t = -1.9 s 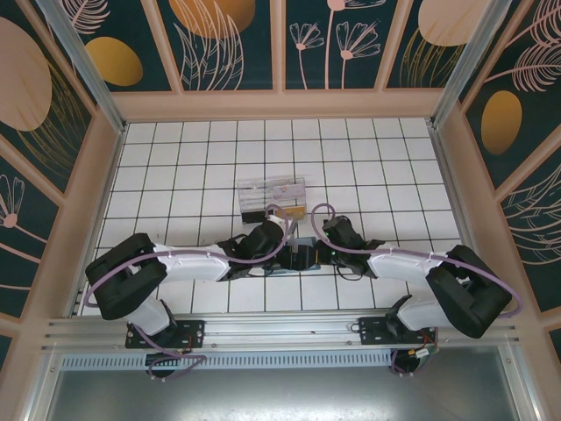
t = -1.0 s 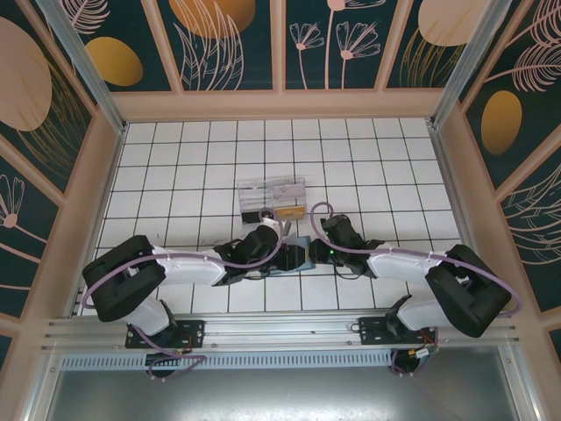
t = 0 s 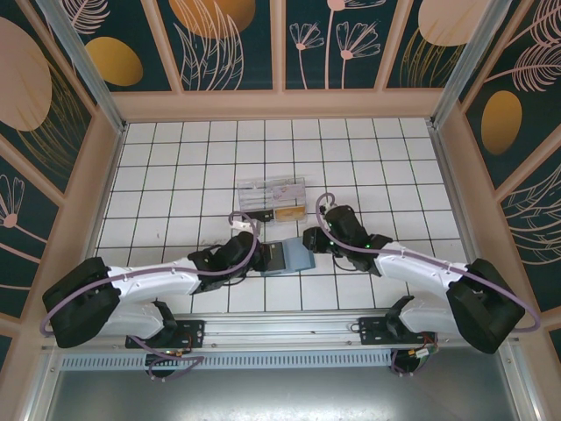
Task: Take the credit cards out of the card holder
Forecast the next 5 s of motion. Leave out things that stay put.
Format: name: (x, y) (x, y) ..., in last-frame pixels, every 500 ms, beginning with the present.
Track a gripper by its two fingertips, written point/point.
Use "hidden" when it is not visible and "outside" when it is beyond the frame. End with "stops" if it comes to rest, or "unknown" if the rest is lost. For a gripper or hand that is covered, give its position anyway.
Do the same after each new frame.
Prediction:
robot's right gripper: (304, 234)/(311, 234) (284, 246)/(290, 245) (282, 250)/(288, 249) (281, 251)/(286, 250) (279, 249)/(284, 249) (278, 250)/(282, 251) (279, 250)/(280, 250) (287, 250)/(287, 250) stops

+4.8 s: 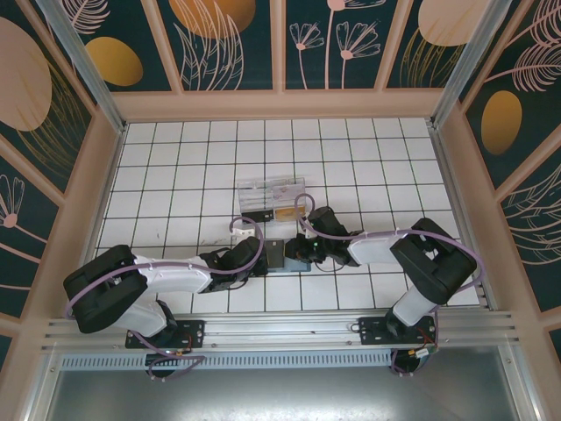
black credit card: (275, 254) (275, 254) (275, 253) (275, 253) (276, 253) (281, 252) (296, 245) (296, 230) (283, 214) hidden hidden
robot's left gripper: (265, 256)/(265, 256) (265, 256)/(266, 256) (265, 255)/(266, 255) (265, 255)/(266, 255) (266, 255)/(266, 255) (266, 255)/(266, 255) (266, 255)/(266, 255) (259, 248)/(268, 247) (219, 237)/(244, 230) (196, 242)/(218, 234) (192, 247)/(214, 239)
robot's right gripper: (283, 251)/(286, 252) (282, 248)/(286, 249) (281, 248)/(285, 248) (283, 249)/(286, 249) (283, 250)/(285, 250) (288, 250)/(288, 250) (303, 245)/(304, 245) (321, 226)/(321, 226) (291, 212)/(291, 212) (268, 215)/(268, 214) (259, 217)/(259, 217)

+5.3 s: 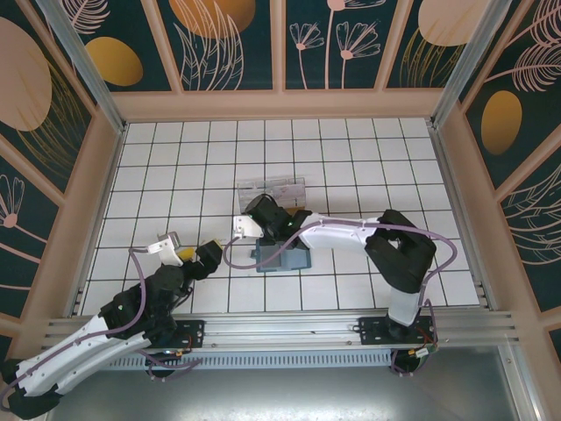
robot's left gripper: (191, 247)/(214, 239) (191, 248)/(214, 239) (191, 248)/(214, 240) (193, 249)/(214, 240) (220, 246)/(241, 241) (254, 249)/(268, 246) (263, 253)/(275, 250) (259, 254)/(271, 251) stops
robot's right gripper: (261, 220)/(261, 219) (258, 222)/(258, 213) (260, 210)/(261, 197) (264, 207)/(268, 195) (295, 205)/(303, 202) (305, 238)/(313, 236) (302, 250)/(308, 248) stops

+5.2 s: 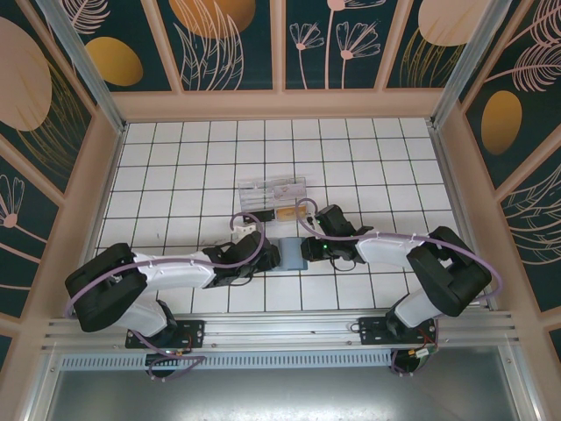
robot's left gripper: (262, 256)/(277, 252) (263, 258)/(279, 255) (255, 252)/(272, 248) (257, 256)/(273, 253) (260, 257)/(276, 253) (262, 254)/(288, 250) (263, 252)/(289, 248) (286, 247)/(309, 246) (272, 240)/(285, 238) (252, 252)/(254, 251) (255, 254)/(257, 254)
robot's right gripper: (302, 249)/(306, 248) (301, 249)/(305, 248) (301, 249)/(305, 248) (301, 249)/(305, 248) (301, 249)/(305, 248) (300, 249)/(305, 248) (299, 246)/(306, 244) (308, 236)/(317, 235) (302, 240)/(308, 239) (273, 243)/(278, 243) (271, 251)/(275, 252)

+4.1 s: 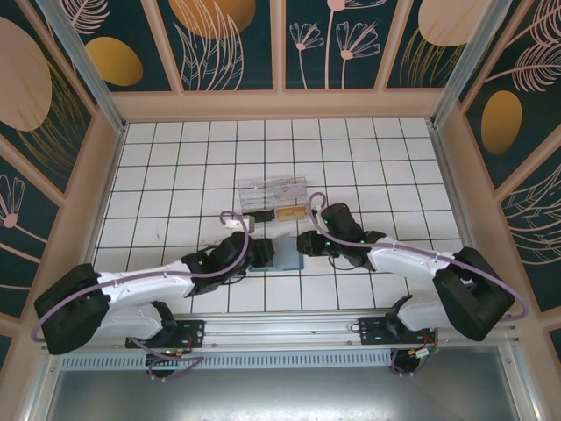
robot's left gripper: (263, 243)/(272, 242) (252, 251)/(255, 251) (255, 254)/(257, 254) stops
robot's right gripper: (296, 241)/(301, 241) (271, 244)/(275, 244) (270, 252)/(275, 252) stops

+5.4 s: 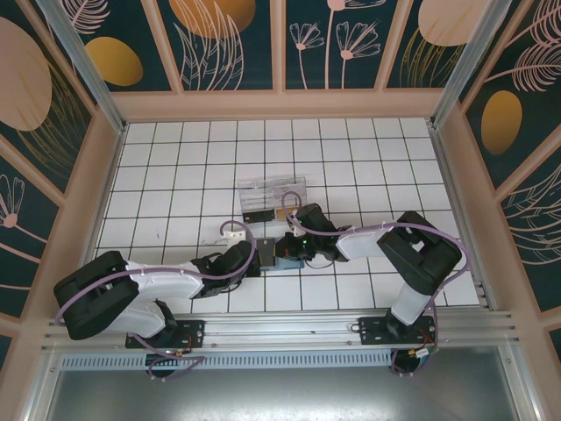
black credit card: (266, 253) (271, 251) (278, 252) (295, 246) (285, 222) hidden (264, 218) (265, 218) (263, 218) hidden hidden
robot's left gripper: (257, 255)/(258, 255) (252, 256)/(258, 255) (254, 256)/(257, 256) (253, 256)/(257, 255) (232, 241)/(258, 235) (205, 247)/(226, 239) (200, 252)/(220, 245) stops
robot's right gripper: (274, 251)/(274, 251) (278, 250)/(278, 250) (287, 251)/(287, 251) (302, 244)/(302, 244) (307, 223)/(307, 223) (270, 218)/(270, 217) (263, 222)/(263, 222) (264, 219)/(264, 218) (261, 219)/(261, 218) (260, 221)/(260, 216) (265, 215)/(266, 207)

